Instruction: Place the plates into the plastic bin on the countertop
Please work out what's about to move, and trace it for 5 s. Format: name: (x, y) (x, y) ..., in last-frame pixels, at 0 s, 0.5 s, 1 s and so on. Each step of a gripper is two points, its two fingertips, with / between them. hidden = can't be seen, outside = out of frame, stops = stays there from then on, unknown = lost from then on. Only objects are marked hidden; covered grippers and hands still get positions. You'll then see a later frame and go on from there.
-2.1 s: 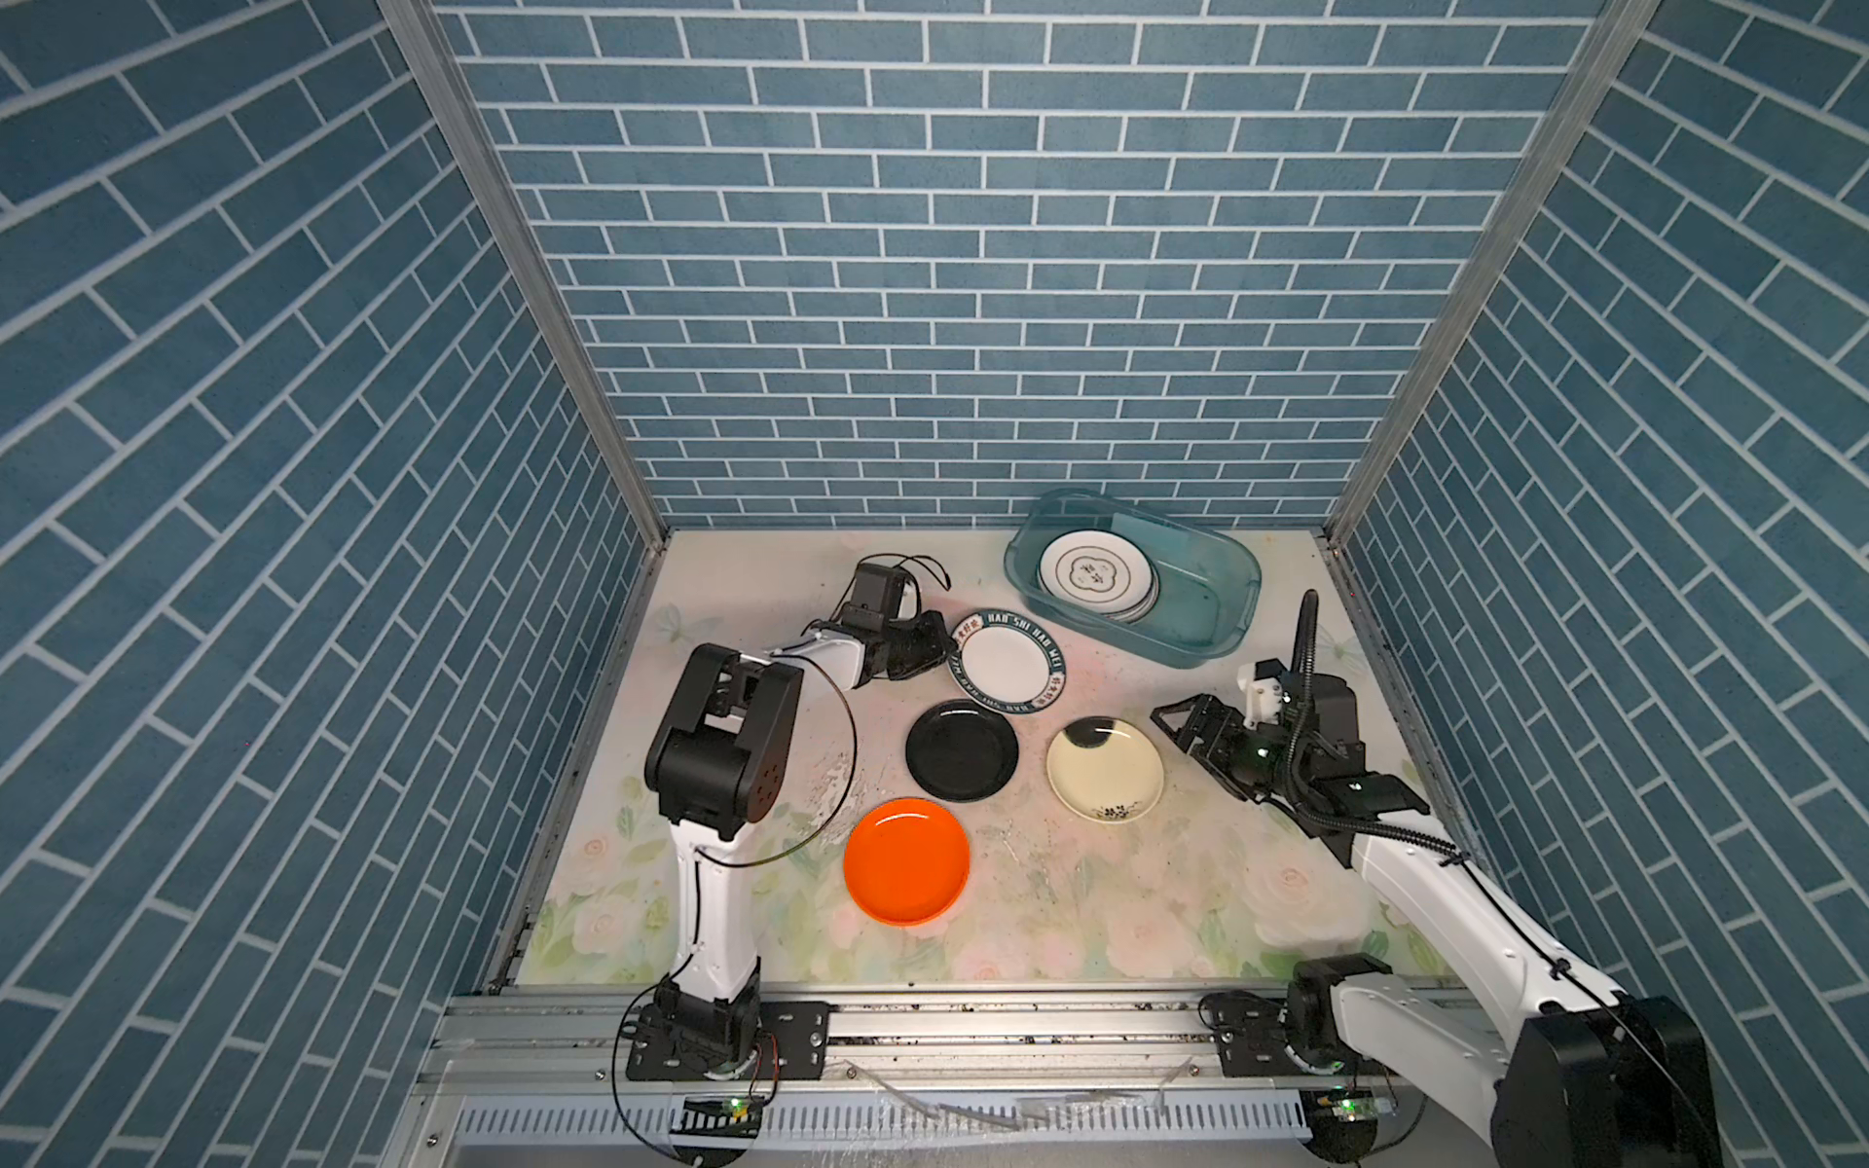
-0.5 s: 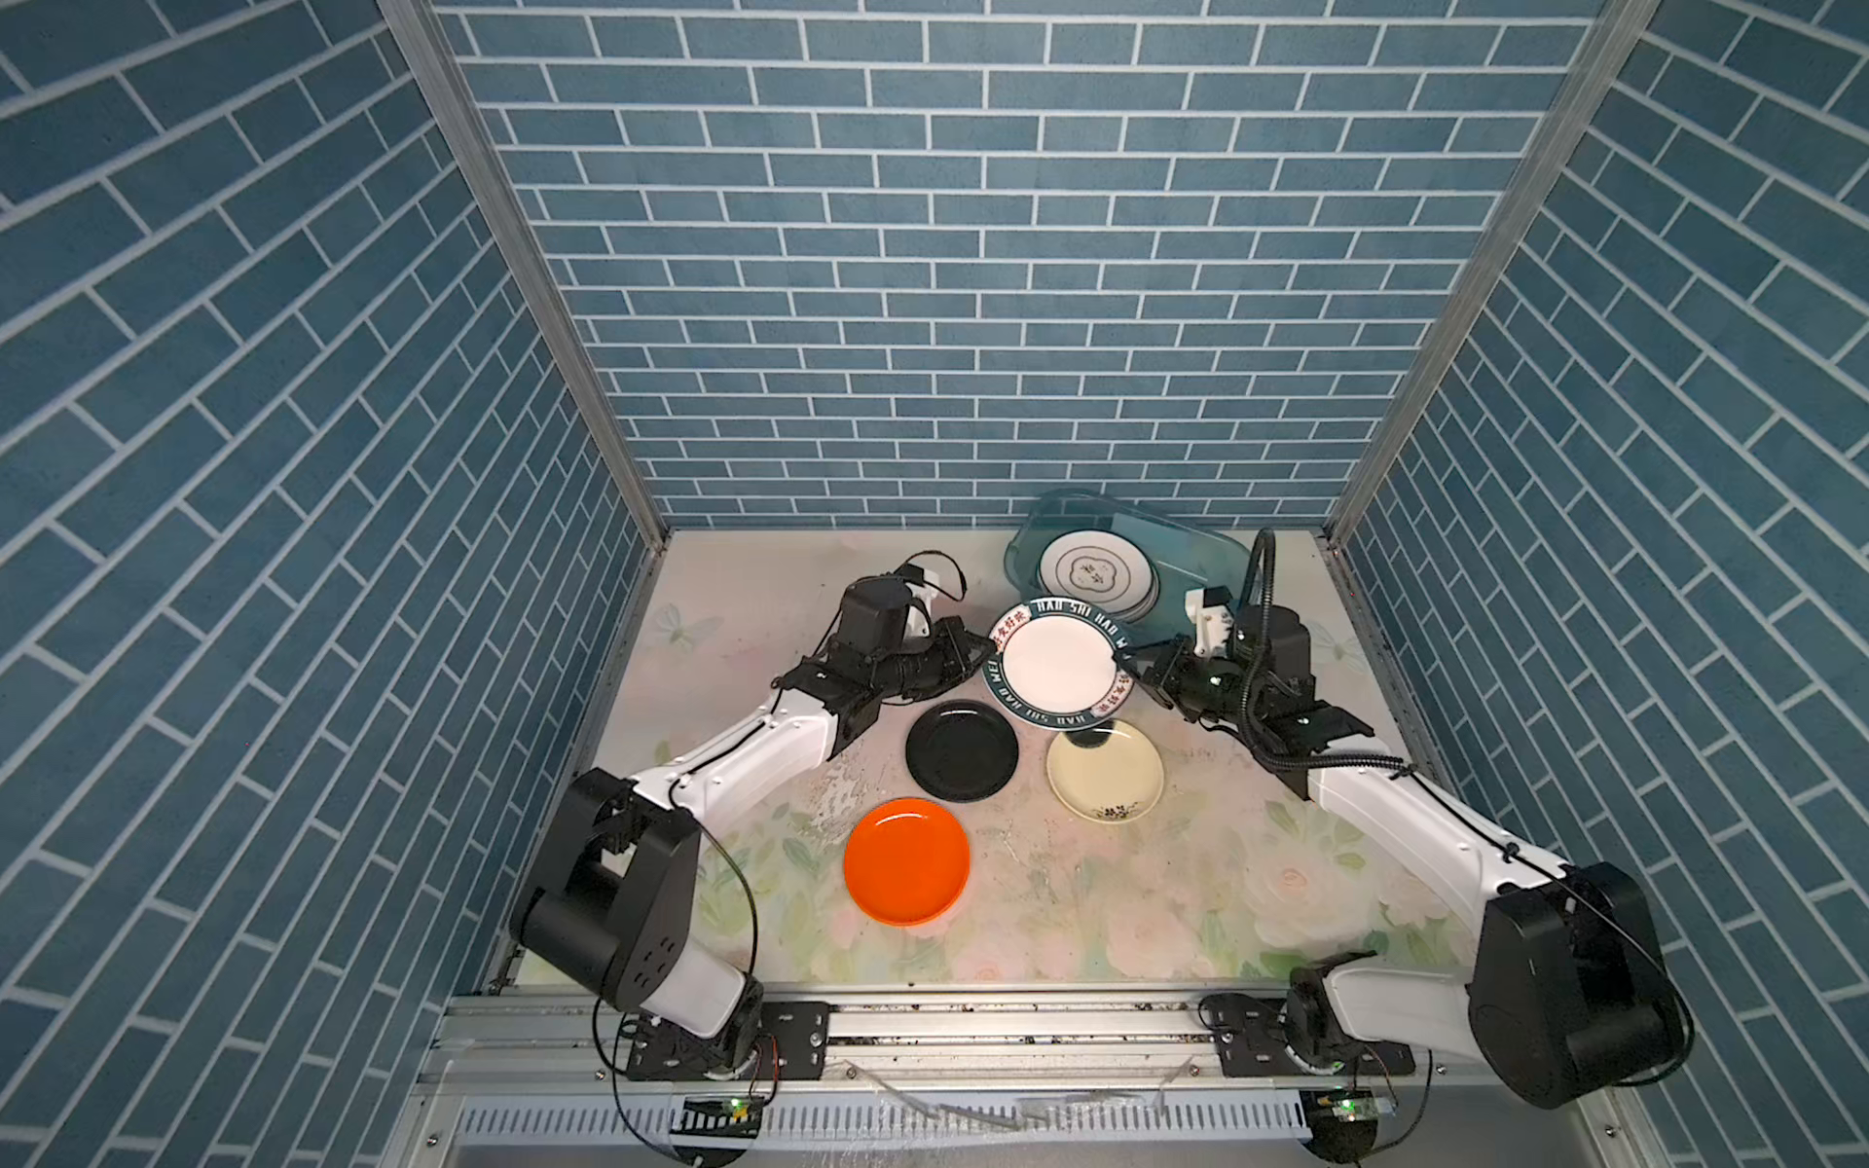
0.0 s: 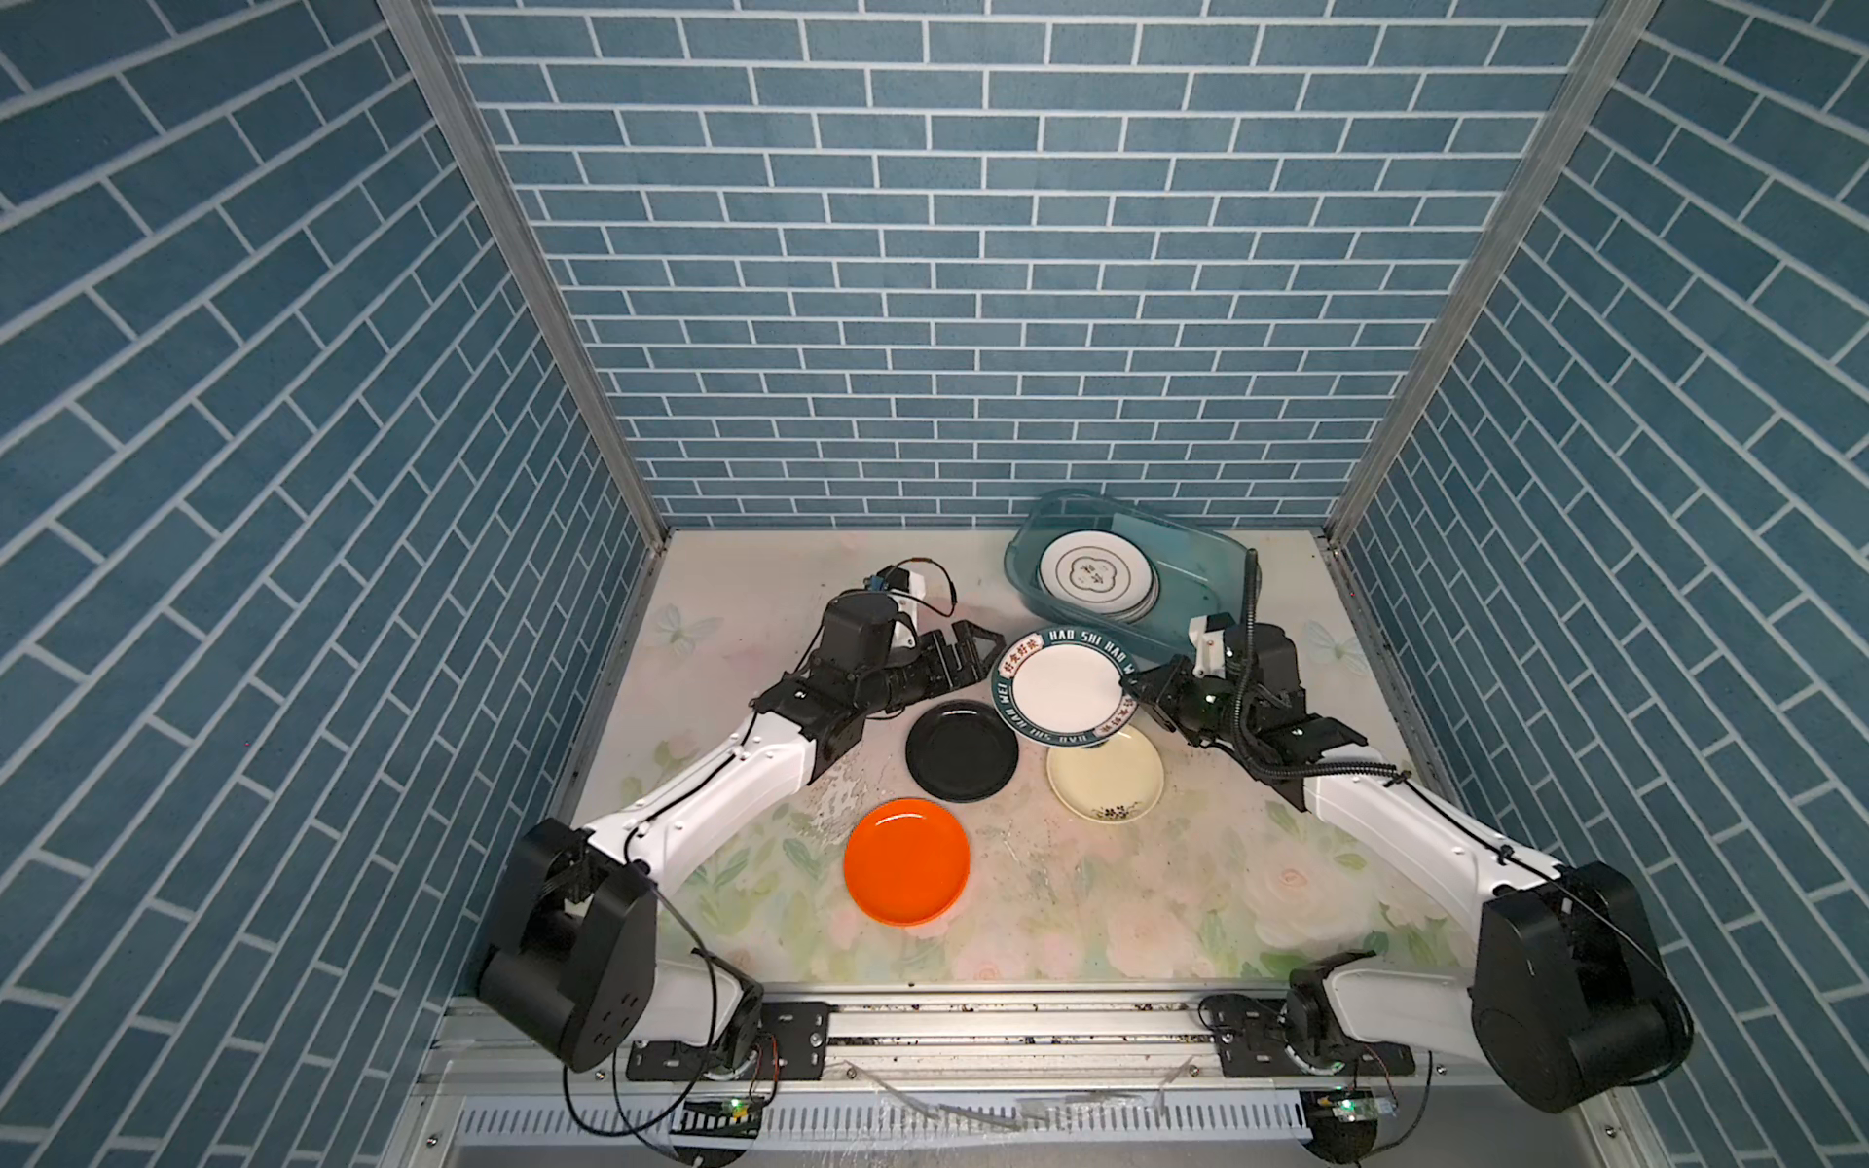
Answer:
white plate with green lettered rim: (1066, 686) (1084, 620) (1106, 563) (1112, 545) (1099, 557) (1095, 570) stops
robot's left gripper: (951, 661)/(1003, 642) (913, 709)/(970, 696) (904, 715)/(961, 705) (887, 707)/(948, 702) (878, 709)/(941, 704) (873, 713)/(938, 708) (862, 718)/(928, 711) (821, 776)/(892, 765) (812, 871)/(876, 848) (841, 899)/(885, 874) (851, 885)/(879, 866)
robot's right gripper: (1123, 680)/(1124, 682) (1137, 622)/(1139, 624) (1160, 552)/(1163, 553) (1163, 525)/(1165, 527) (1142, 556)/(1143, 558) (1108, 520)/(1148, 557) (1141, 521)/(1196, 554) (1150, 619)/(1201, 651) (1121, 650)/(1158, 675) (1100, 655)/(1131, 679) (1098, 657)/(1129, 682)

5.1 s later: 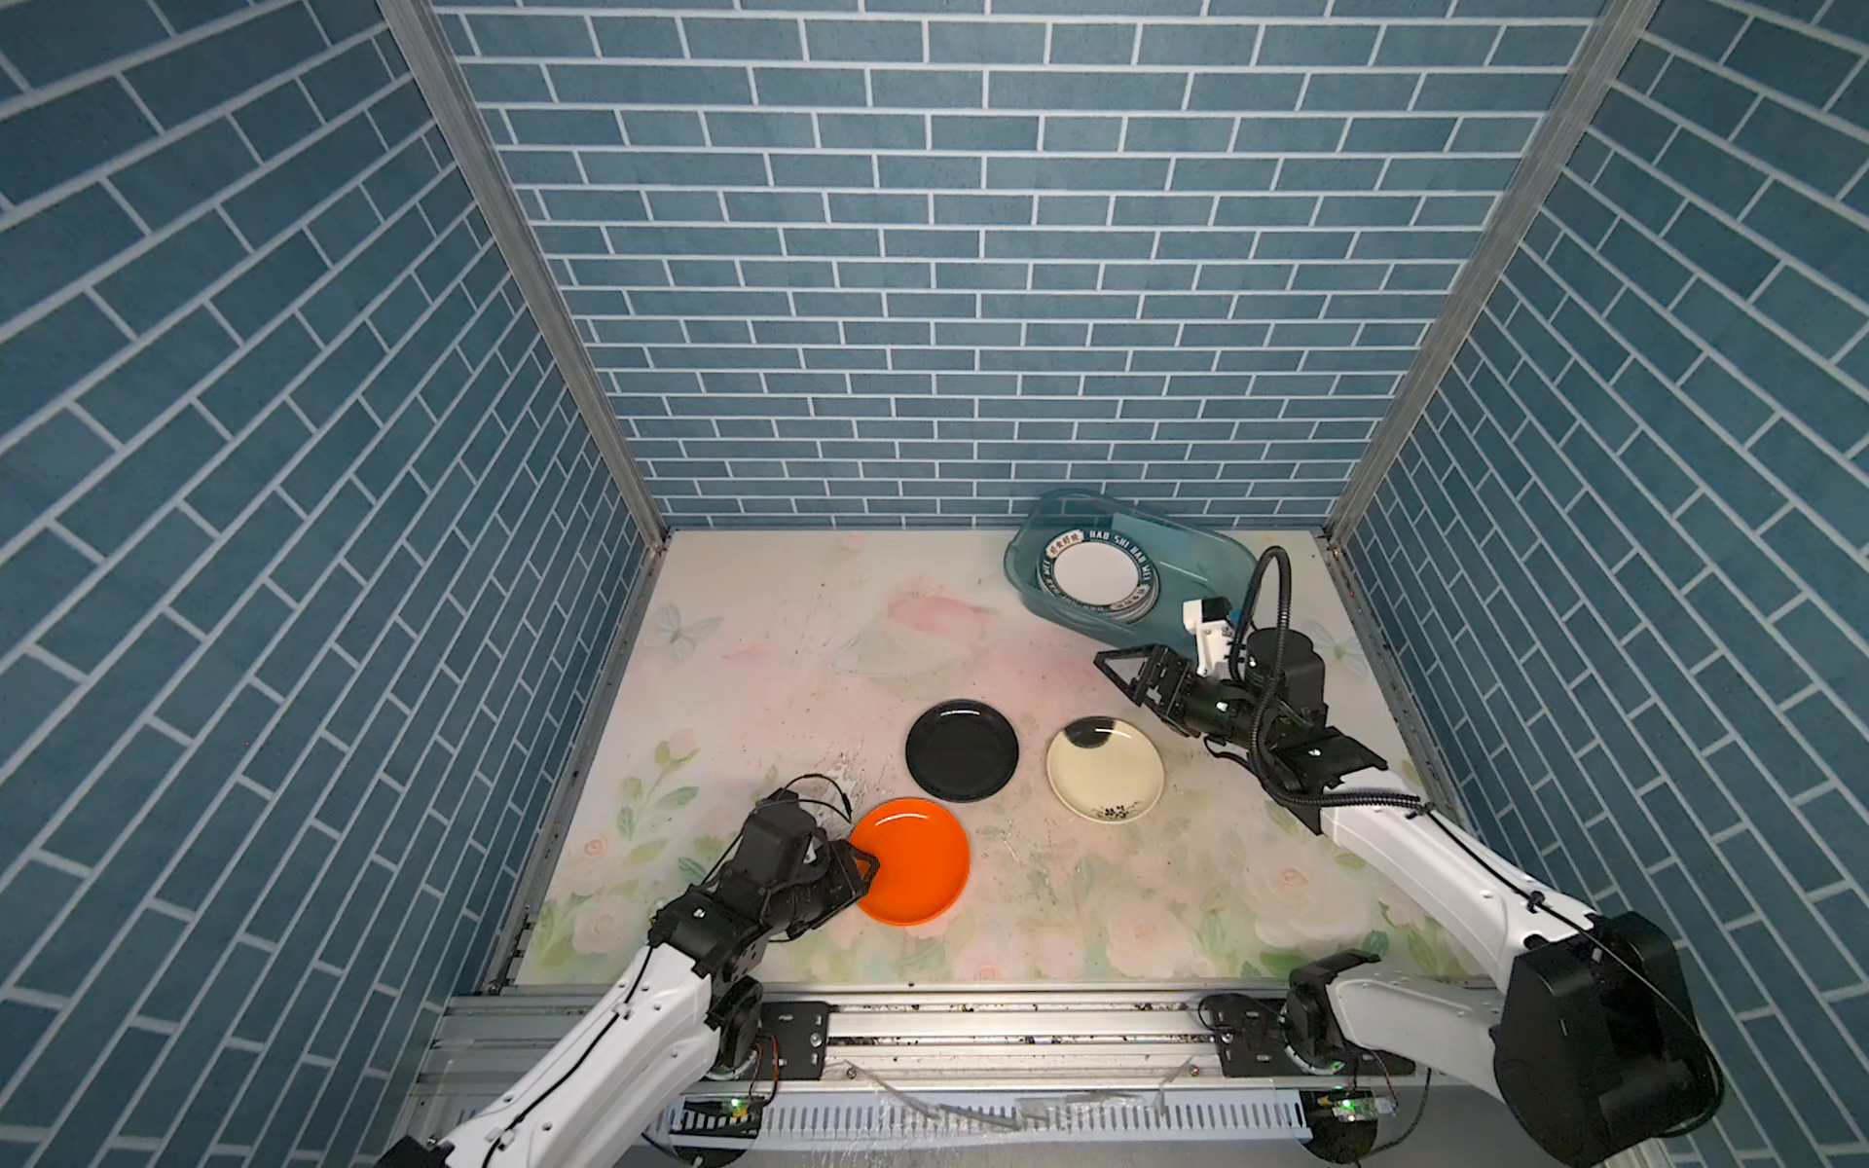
orange plate: (905, 858) (910, 858) (916, 851) (938, 777) (985, 734) (1036, 702) (1031, 680) (1050, 687) (1072, 665) (1096, 624) (1113, 560)
robot's left gripper: (853, 883)/(877, 866) (857, 878)/(874, 867) (864, 869)/(867, 867) (880, 795)/(883, 793) (942, 714)/(945, 712) (999, 699)/(1002, 698) (977, 685)/(980, 684) (999, 689)/(1002, 688) (989, 689)/(1022, 679) (922, 666)/(989, 657) (876, 688)/(947, 682)
robot's right gripper: (1098, 658)/(1129, 683) (1093, 669)/(1126, 695) (1093, 673)/(1126, 700) (1097, 696)/(1127, 721) (1097, 699)/(1114, 715) (1097, 694)/(1107, 707) (1116, 692)/(1127, 703) (1105, 693)/(1115, 705) (1108, 702)/(1109, 704) (1141, 644)/(1143, 645) (1160, 571)/(1162, 573)

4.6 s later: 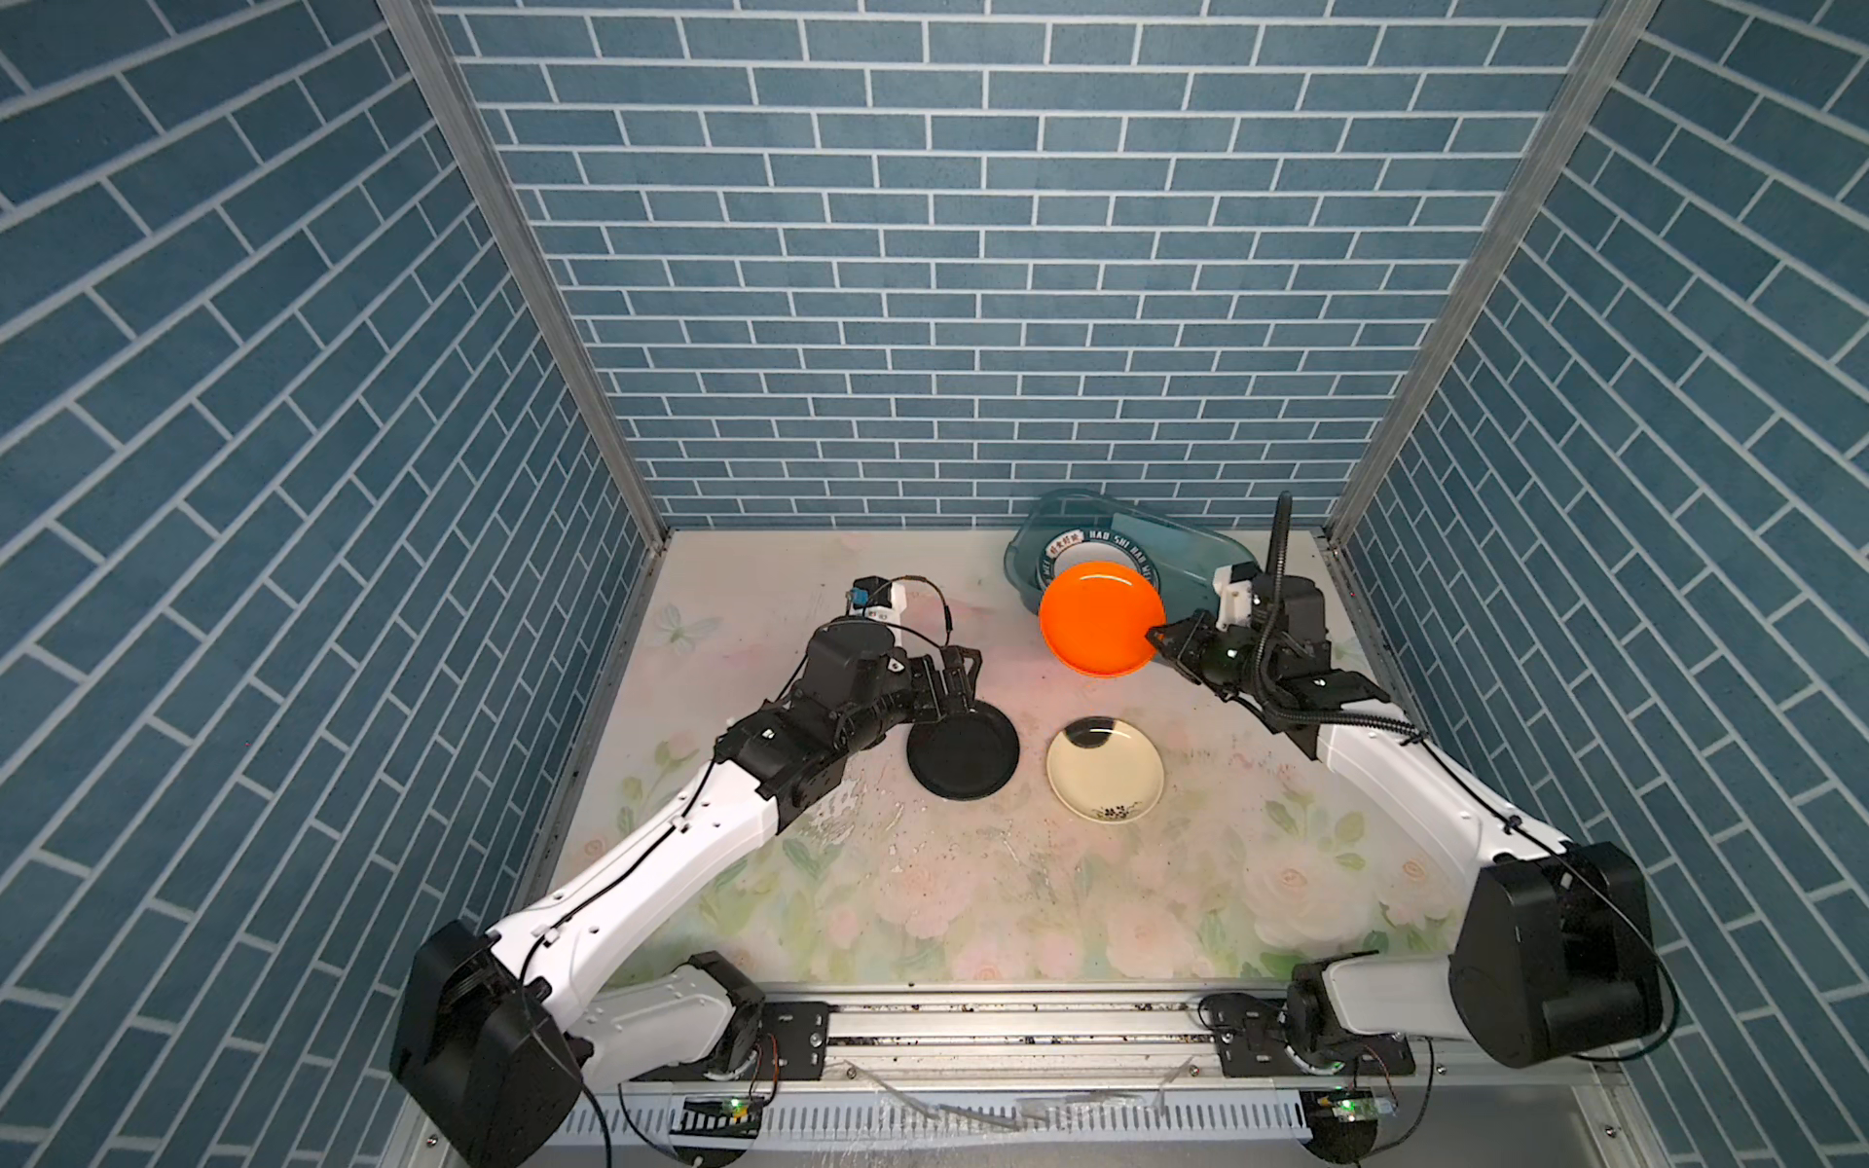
orange plate: (1101, 616) (1116, 546) (1104, 546) (1099, 556) (1094, 566) stops
black plate: (961, 750) (961, 750) (961, 750) (961, 750) (961, 750) (961, 750) (961, 750) (962, 747) (963, 740) (968, 718) (986, 710)
robot's left gripper: (911, 665)/(979, 657) (871, 690)/(942, 684) (862, 688)/(935, 684) (858, 692)/(931, 689) (853, 708)/(921, 697) (864, 731)/(913, 709) (876, 750)/(912, 729) (902, 747)/(916, 738) (914, 740)/(917, 739) (918, 723)/(920, 721) (935, 699)/(937, 697)
robot's right gripper: (1149, 634)/(1151, 635) (1156, 560)/(1158, 562) (1143, 556)/(1145, 558) (1114, 555)/(1143, 577) (1138, 548)/(1189, 573) (1151, 643)/(1194, 668) (1156, 695)/(1195, 724) (1156, 698)/(1194, 729) (1156, 700)/(1191, 731) (1121, 709)/(1153, 735) (1061, 699)/(1080, 709)

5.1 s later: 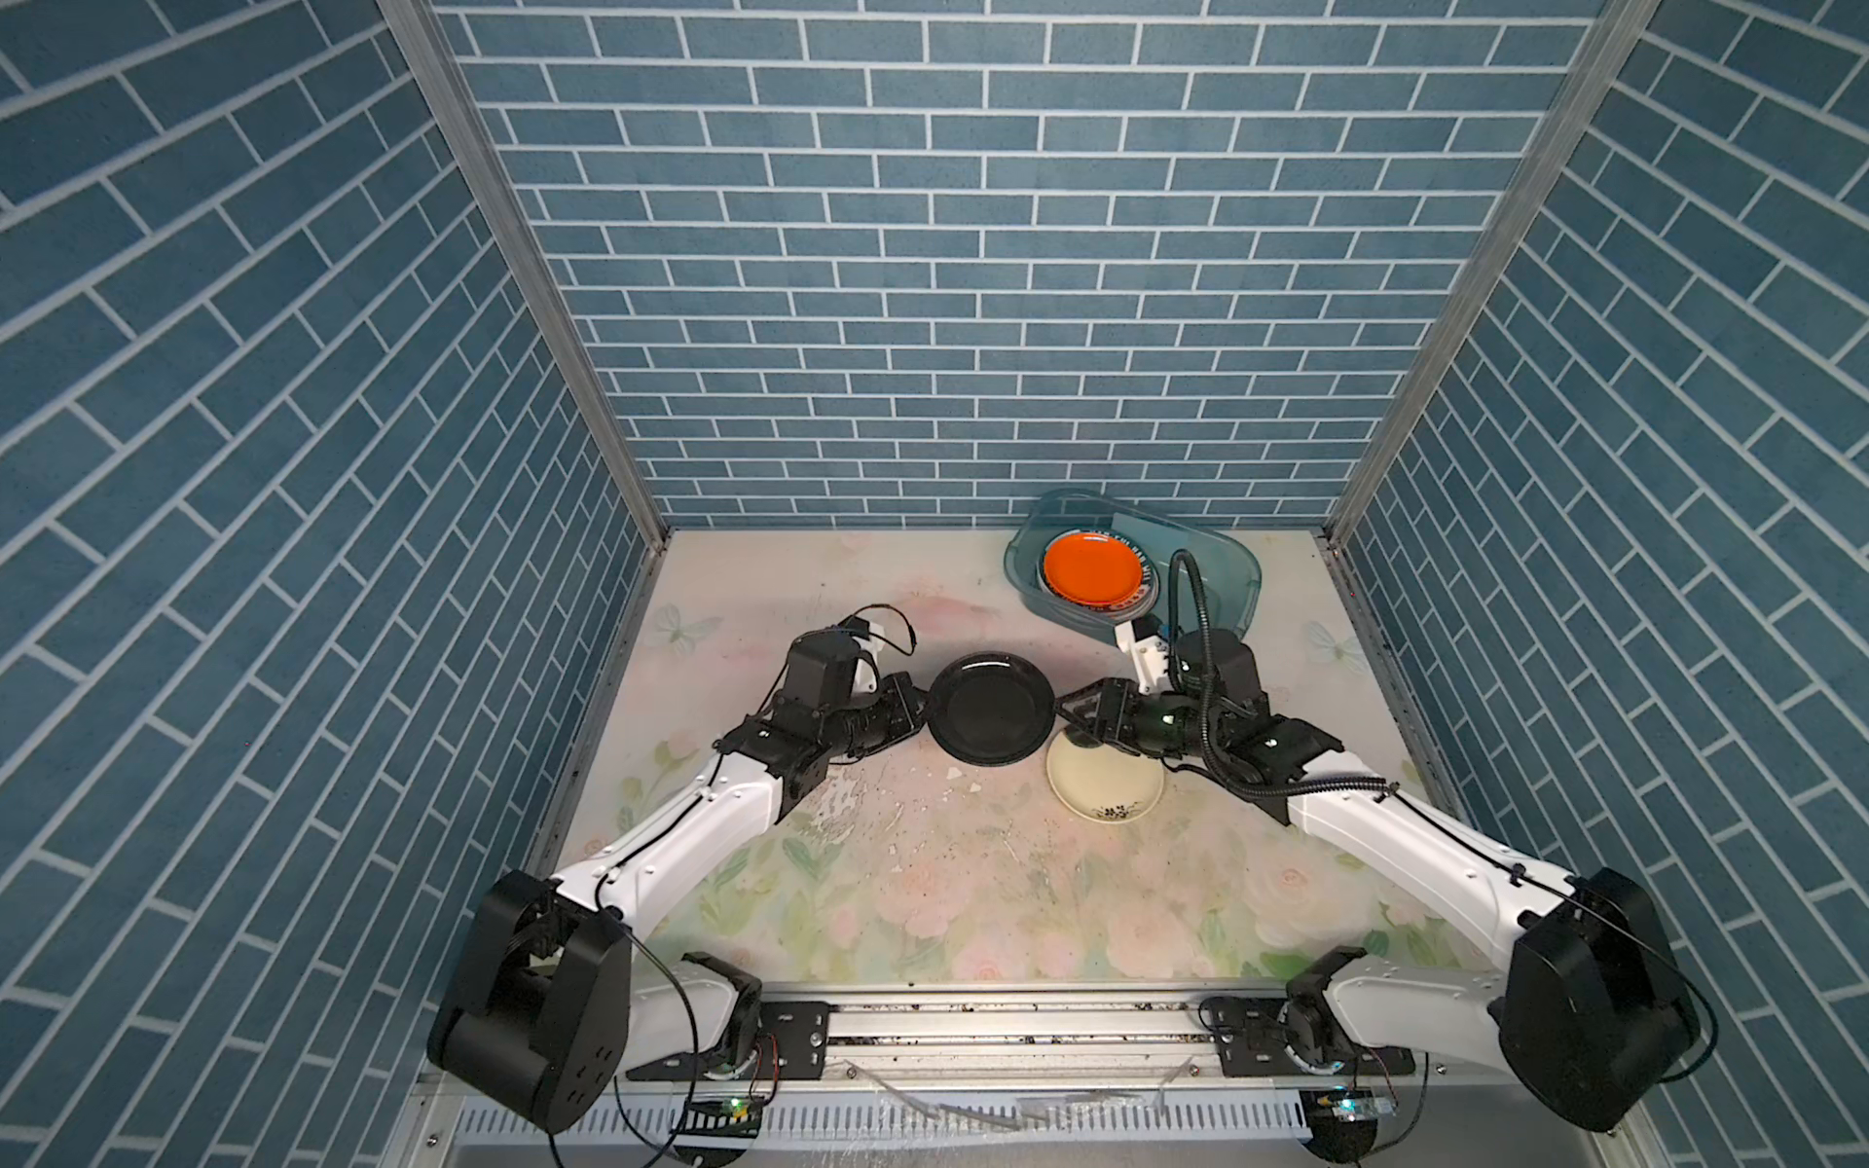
black plate: (990, 710) (984, 710) (984, 710) (995, 704) (1029, 654) (1070, 584) (1076, 560) (1092, 559) stops
robot's left gripper: (936, 702)/(938, 701) (930, 703)/(932, 702) (921, 713)/(942, 703) (890, 718)/(948, 697) (874, 712)/(933, 689) (872, 708)/(930, 683) (867, 692)/(928, 668) (867, 696)/(928, 671) (869, 703)/(929, 677) (872, 702)/(932, 676) (885, 702)/(941, 675)
robot's right gripper: (1057, 703)/(1073, 712) (1040, 700)/(1050, 705) (1033, 704)/(1034, 705) (1040, 700)/(1042, 701) (1083, 671)/(1085, 672) (1123, 590)/(1125, 592) (1121, 554)/(1123, 555) (1138, 554)/(1140, 556) (1121, 558)/(1138, 570) (1126, 554)/(1161, 576) (1180, 589)/(1217, 613)

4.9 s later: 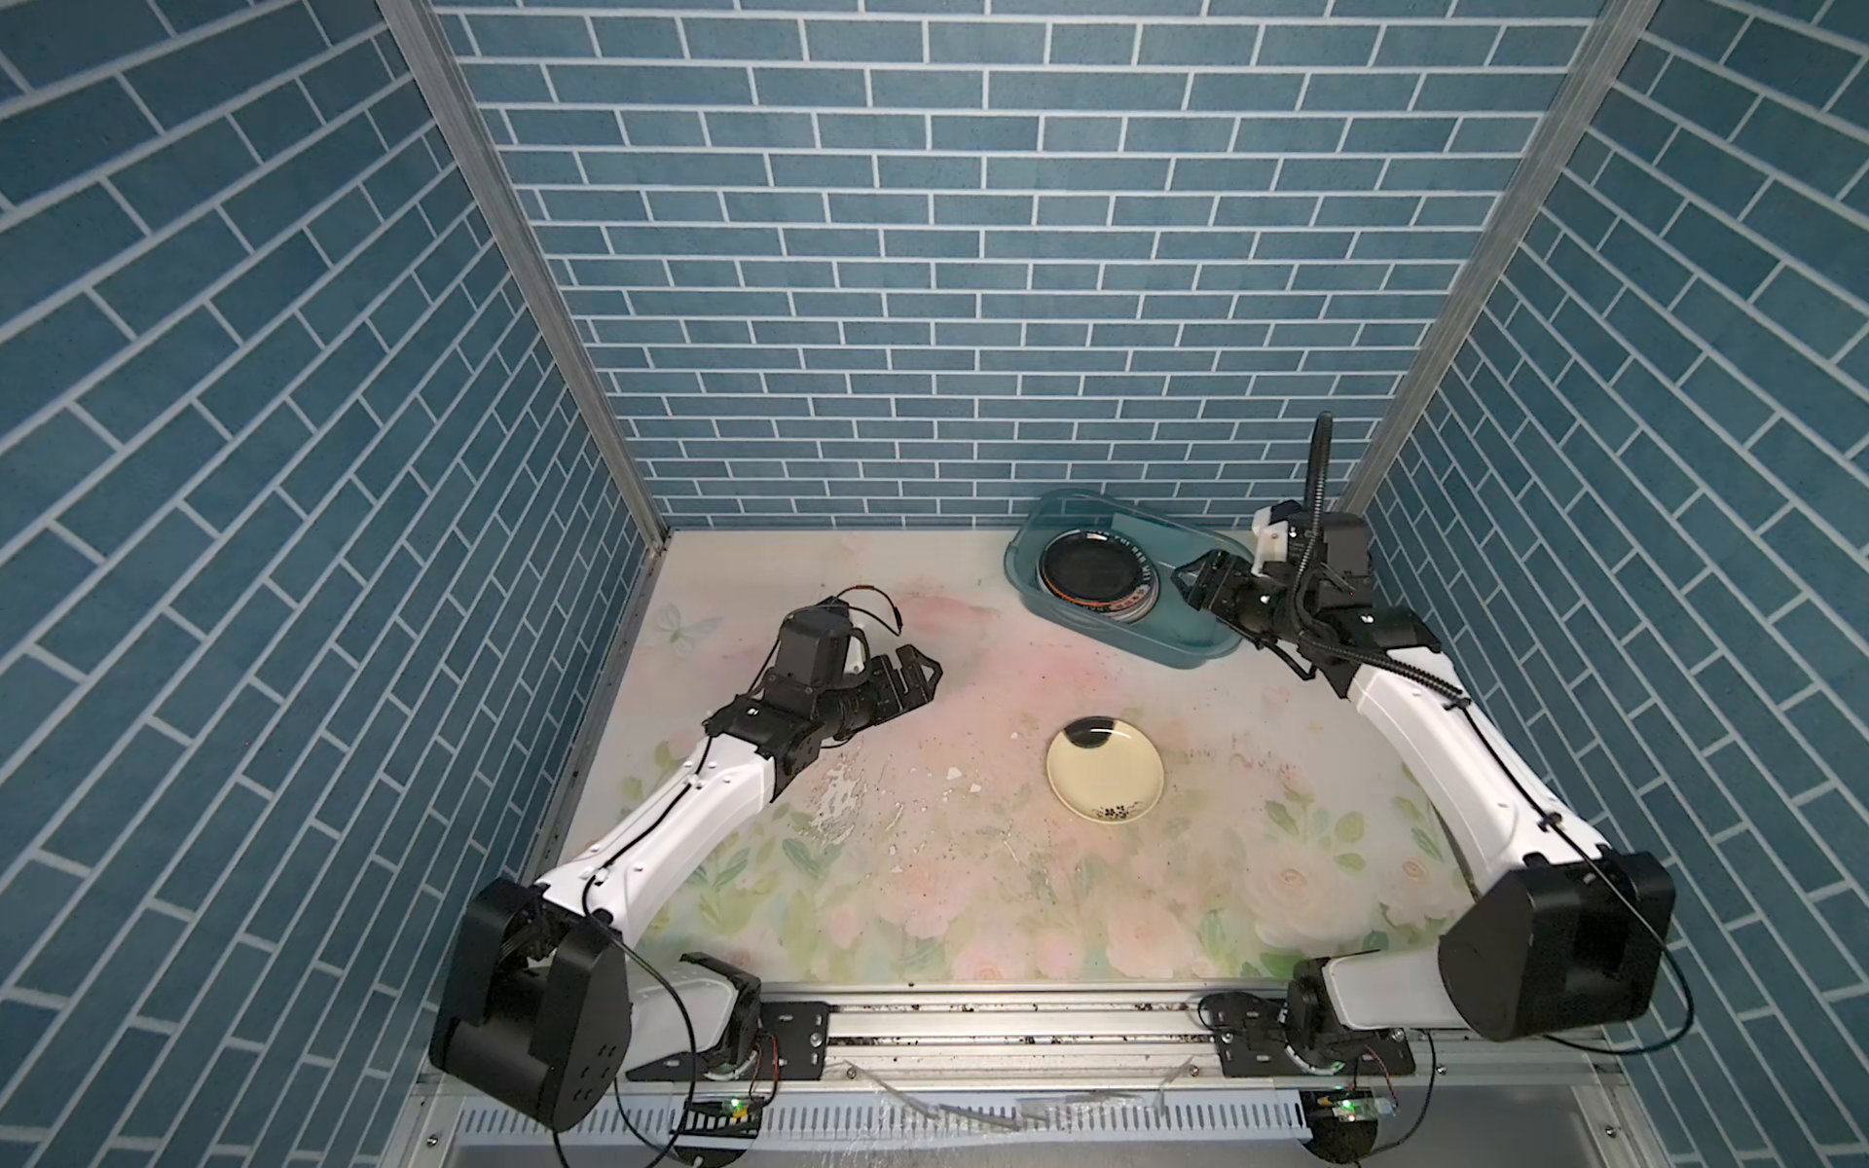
cream plate with dark patch: (1104, 768) (1104, 768) (1104, 768) (1104, 768) (1103, 767) (1101, 762) (1101, 762) (1099, 757) (1113, 750) (1117, 632) (1113, 559)
robot's left gripper: (883, 696)/(939, 669) (910, 719)/(967, 696) (917, 719)/(976, 699) (909, 722)/(970, 702) (911, 723)/(971, 703) (911, 723)/(972, 703) (912, 722)/(972, 702) (913, 724)/(973, 704) (912, 721)/(973, 703) (925, 686)/(980, 675) (928, 674)/(980, 673)
robot's right gripper: (1174, 573)/(1212, 596) (1184, 680)/(1221, 705) (1162, 718)/(1191, 745) (1141, 720)/(1168, 747) (1139, 743)/(1160, 762) (1147, 765)/(1165, 779) (1146, 780)/(1162, 793) (1145, 775)/(1147, 776) (1160, 770)/(1162, 771) (1175, 644)/(1177, 645) (1161, 551)/(1163, 552)

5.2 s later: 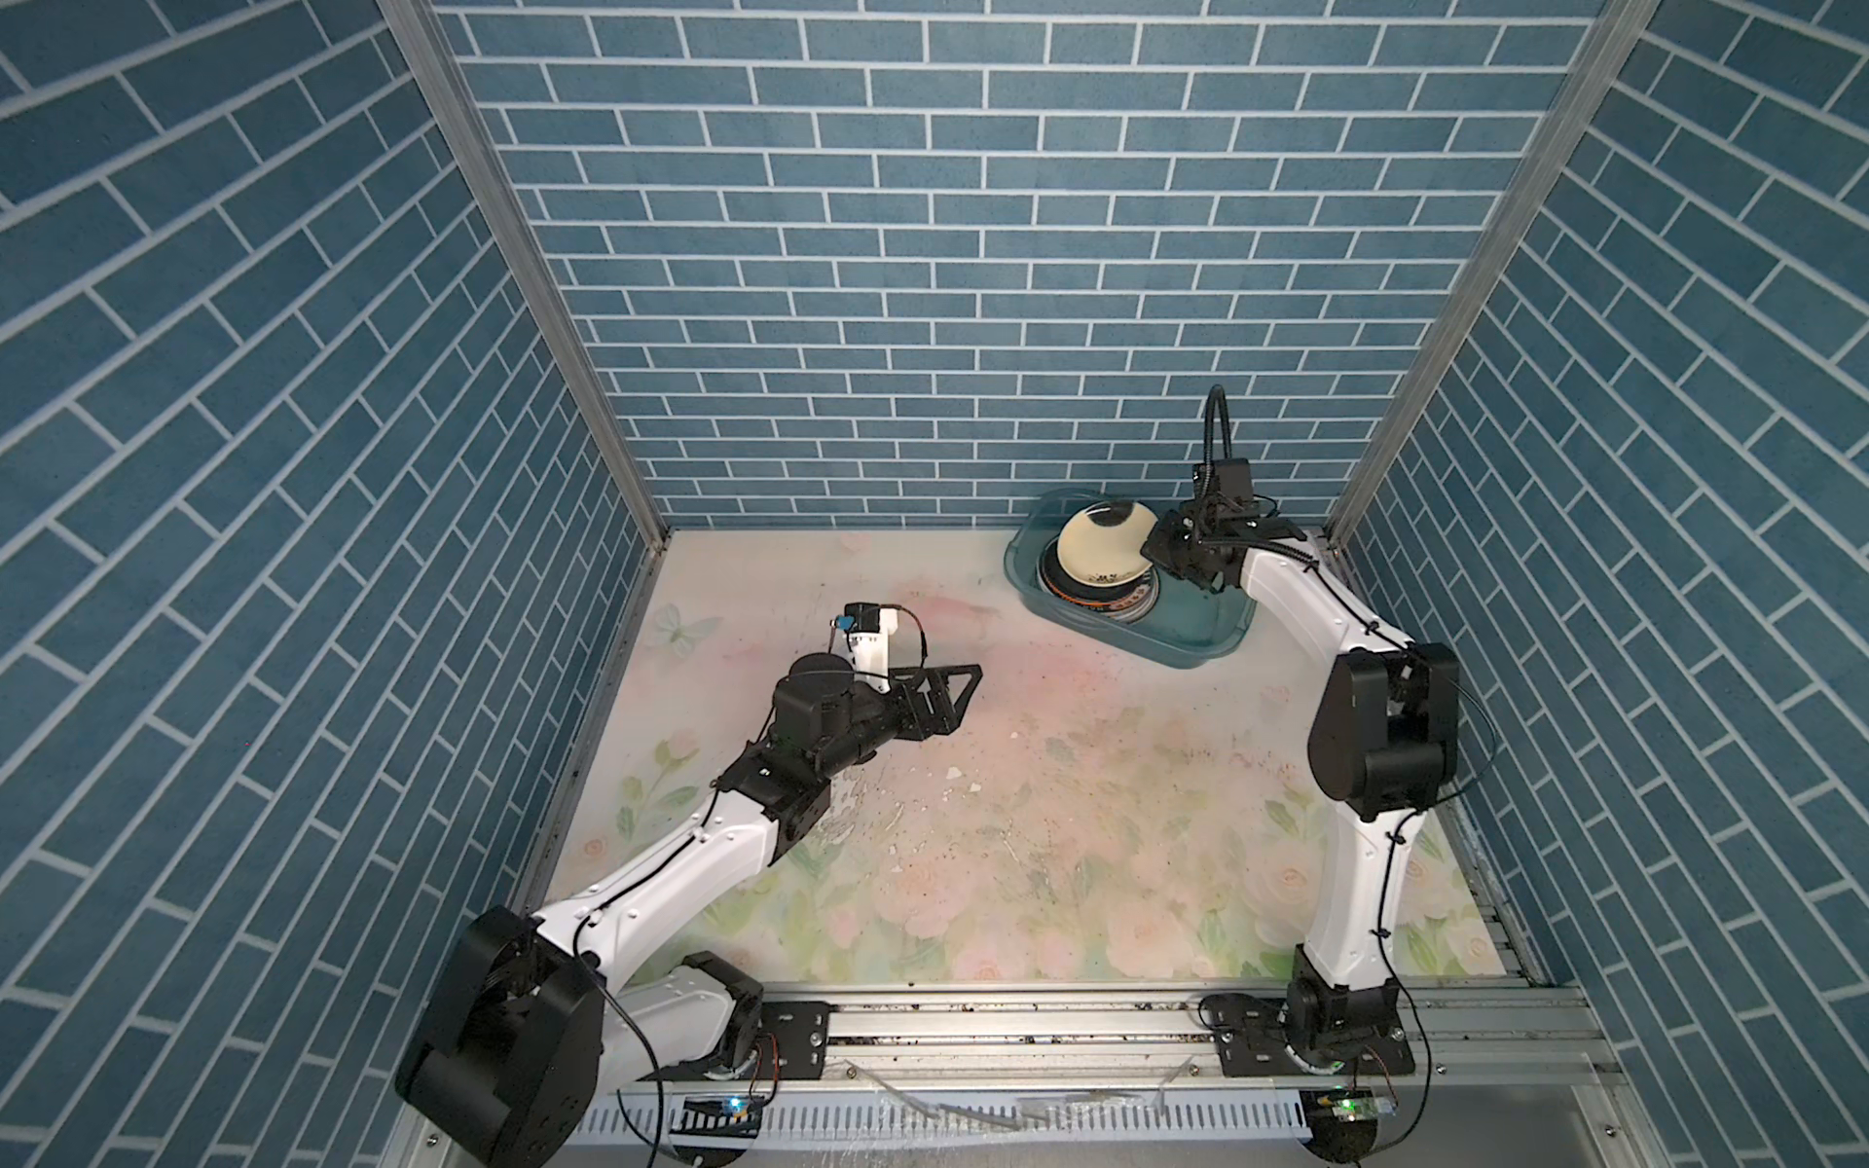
robot's left gripper: (927, 672)/(979, 672) (921, 674)/(975, 673) (917, 676)/(971, 675) (871, 661)/(932, 658) (749, 692)/(824, 676) (724, 697)/(803, 688) (720, 717)/(797, 713) (710, 700)/(785, 692) stops
robot's right gripper: (1153, 549)/(1155, 551) (1132, 555)/(1135, 558) (1110, 553)/(1138, 575) (1142, 545)/(1176, 570) (1214, 644)/(1276, 668) (1266, 674)/(1336, 699) (1278, 683)/(1351, 708) (1302, 684)/(1377, 712) (1283, 681)/(1357, 702) (1252, 687)/(1323, 700) (1244, 689)/(1313, 700)

